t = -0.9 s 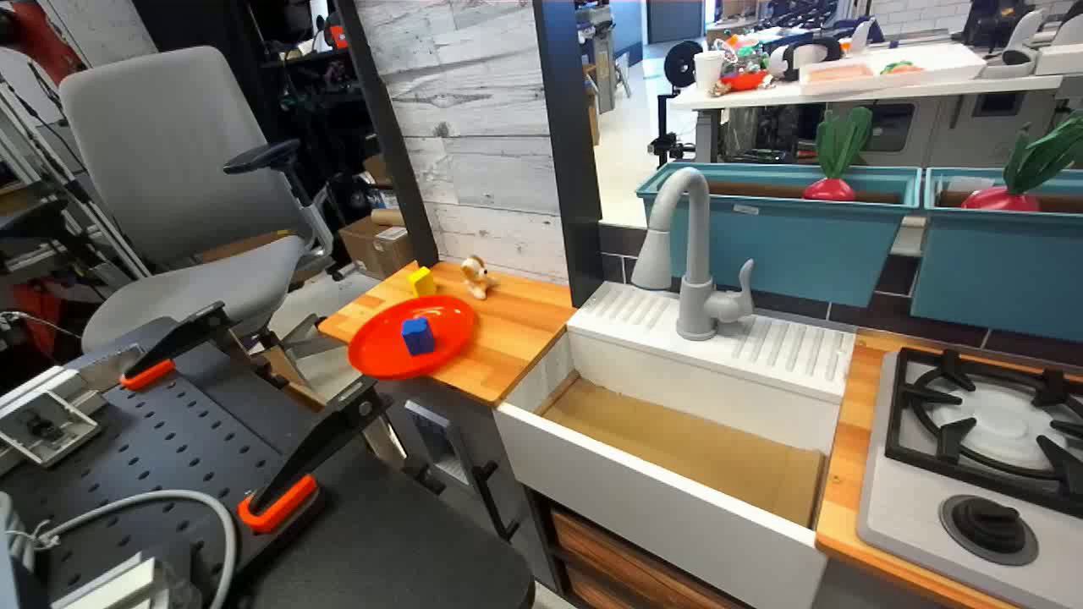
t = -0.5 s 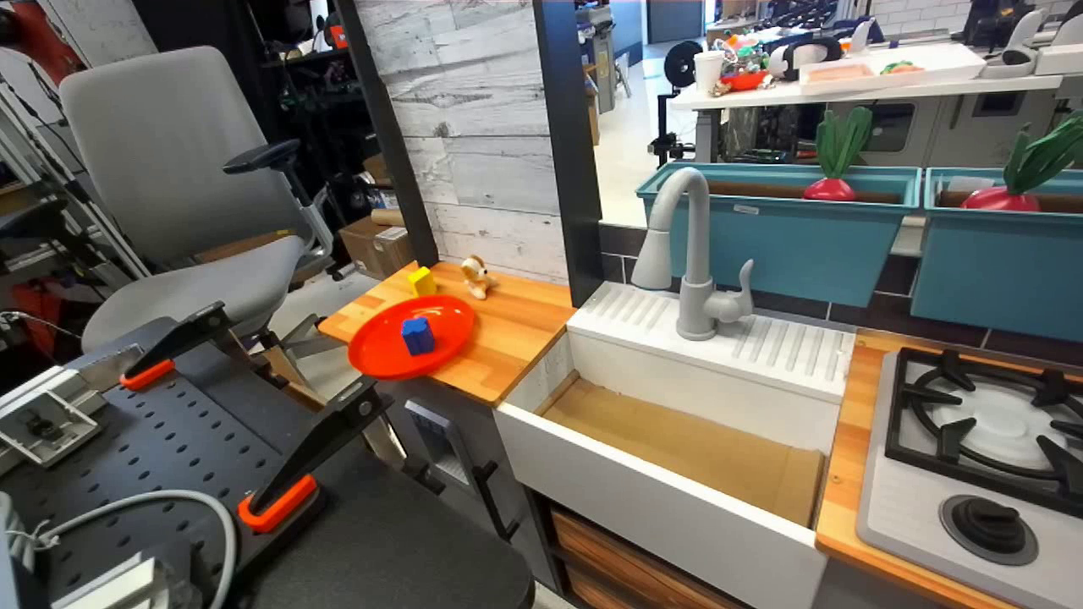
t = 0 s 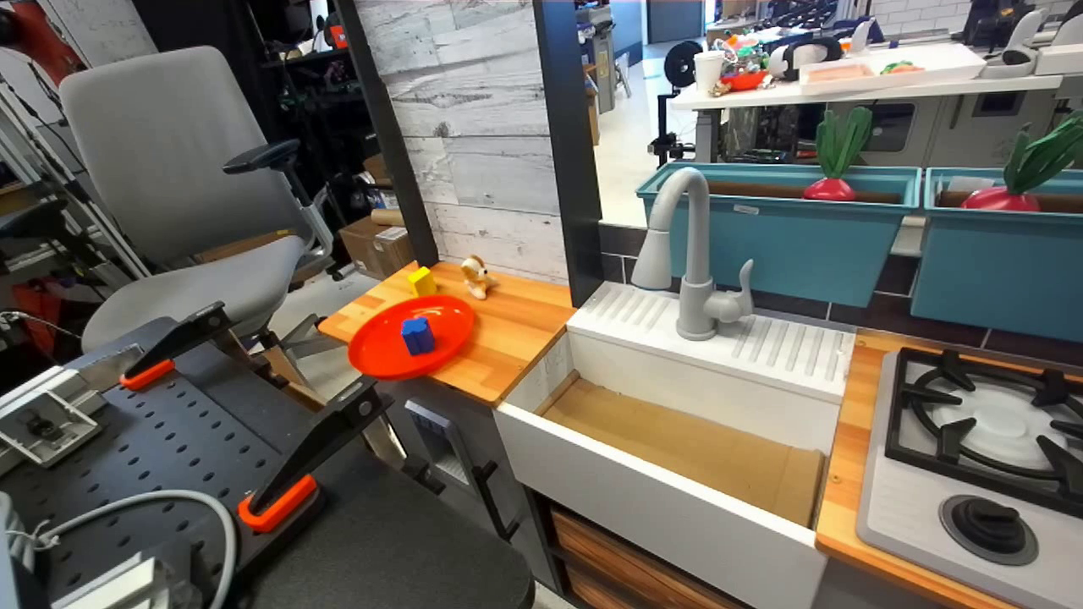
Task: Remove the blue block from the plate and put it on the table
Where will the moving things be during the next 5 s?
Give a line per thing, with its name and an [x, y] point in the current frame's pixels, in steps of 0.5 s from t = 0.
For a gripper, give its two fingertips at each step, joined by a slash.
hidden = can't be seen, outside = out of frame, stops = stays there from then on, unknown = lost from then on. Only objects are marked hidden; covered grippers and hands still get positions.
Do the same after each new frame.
blue block: [418, 337] [418, 337] [418, 337] [418, 337] [418, 337] [418, 337] [418, 337] [417, 337] [421, 327] [450, 304] [486, 278]
gripper: outside outside [261, 93]/[216, 129] [383, 238]/[335, 235] [401, 265]/[356, 258] [410, 298]/[365, 291] [428, 329]/[387, 317] [436, 342]/[407, 334] [439, 337]/[418, 332] [464, 300]/[441, 293] [512, 283]/[488, 273]

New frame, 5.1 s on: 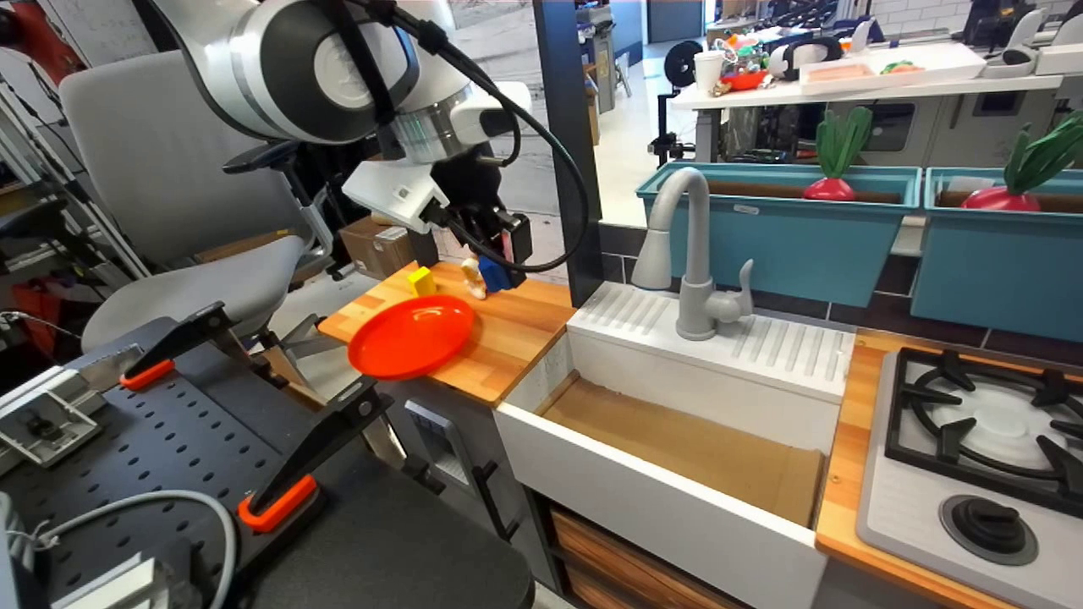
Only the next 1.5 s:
blue block: [496, 271] [512, 286] [518, 308] [520, 310]
gripper: [517, 283]/[494, 273] [530, 298]/[509, 288] [534, 323]/[514, 313] [539, 322]/[510, 308]

